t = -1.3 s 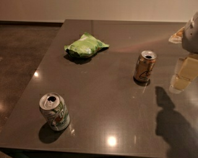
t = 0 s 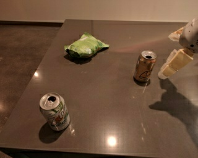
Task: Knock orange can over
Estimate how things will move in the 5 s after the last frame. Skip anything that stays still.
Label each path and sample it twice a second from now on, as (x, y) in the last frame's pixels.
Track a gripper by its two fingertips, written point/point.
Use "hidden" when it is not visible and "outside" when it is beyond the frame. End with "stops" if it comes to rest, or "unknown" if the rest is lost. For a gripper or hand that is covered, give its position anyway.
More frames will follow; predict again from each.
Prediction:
orange can: (145, 66) (145, 66) (145, 66) (145, 66) (145, 64) (145, 62) (146, 60) (147, 59) (145, 63) (143, 67) (136, 70)
robot gripper: (161, 76)/(170, 37) (153, 72)/(163, 38) (147, 72)/(158, 40) (144, 71)/(154, 43) (142, 67)/(149, 45) (140, 63)/(144, 47) (140, 61)/(142, 47) (140, 61)/(141, 48) (139, 65)/(139, 51) (137, 70)/(137, 55) (136, 76)/(135, 56)

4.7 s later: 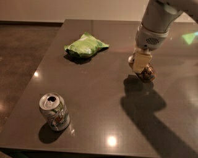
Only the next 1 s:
orange can: (142, 69) (132, 71) (122, 73)
robot gripper: (136, 71)/(136, 57) (136, 79)/(135, 56) (136, 86)/(134, 55)

